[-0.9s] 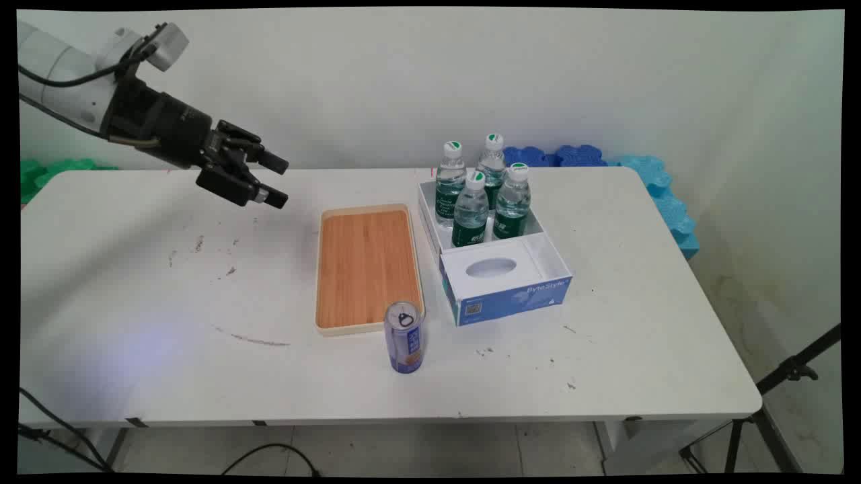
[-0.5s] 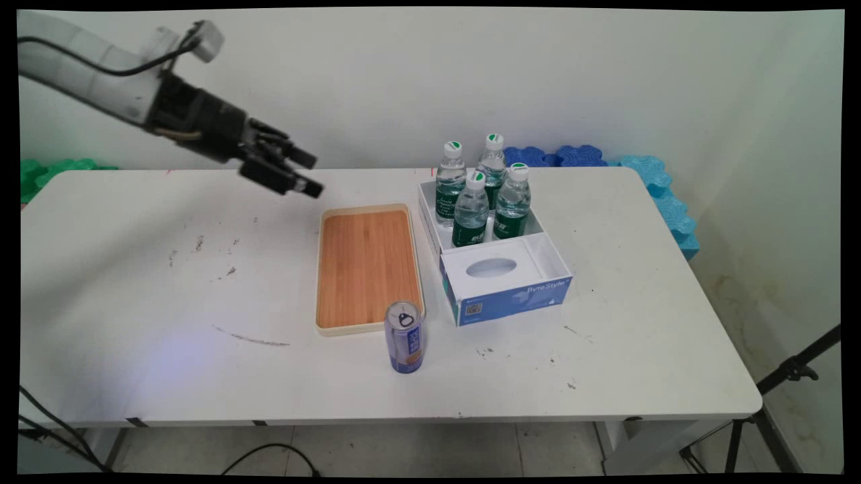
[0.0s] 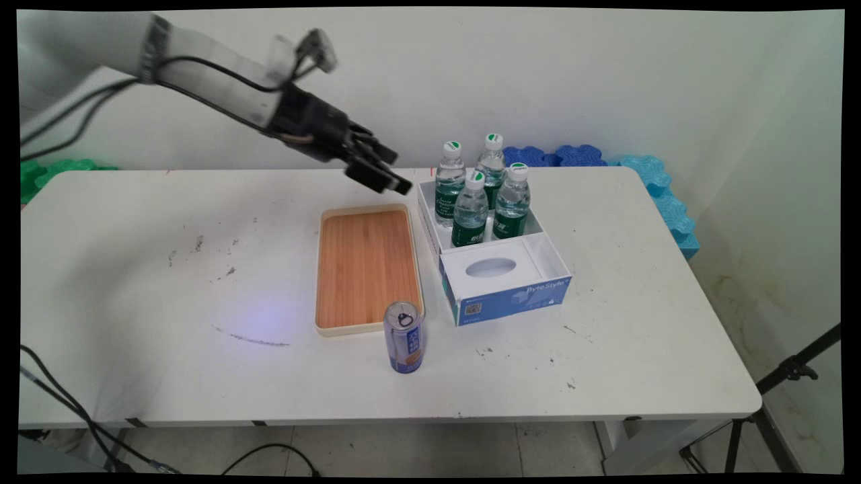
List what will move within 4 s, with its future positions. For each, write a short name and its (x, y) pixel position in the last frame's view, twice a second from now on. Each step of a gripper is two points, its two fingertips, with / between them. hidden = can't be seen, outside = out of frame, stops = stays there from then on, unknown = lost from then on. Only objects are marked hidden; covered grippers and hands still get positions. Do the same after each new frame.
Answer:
water bottle with green label: (470, 215) (470, 215) (470, 215) (470, 212) (468, 201) (462, 187) (433, 182) (389, 204) (377, 229)
black robot gripper: (408, 188)/(394, 159) (446, 204)/(431, 172) (466, 213)/(452, 182) (476, 215)/(465, 190) (476, 204)/(466, 181) (471, 187)/(461, 164) (438, 181)/(433, 157) (392, 204)/(390, 178) (380, 231)/(378, 203)

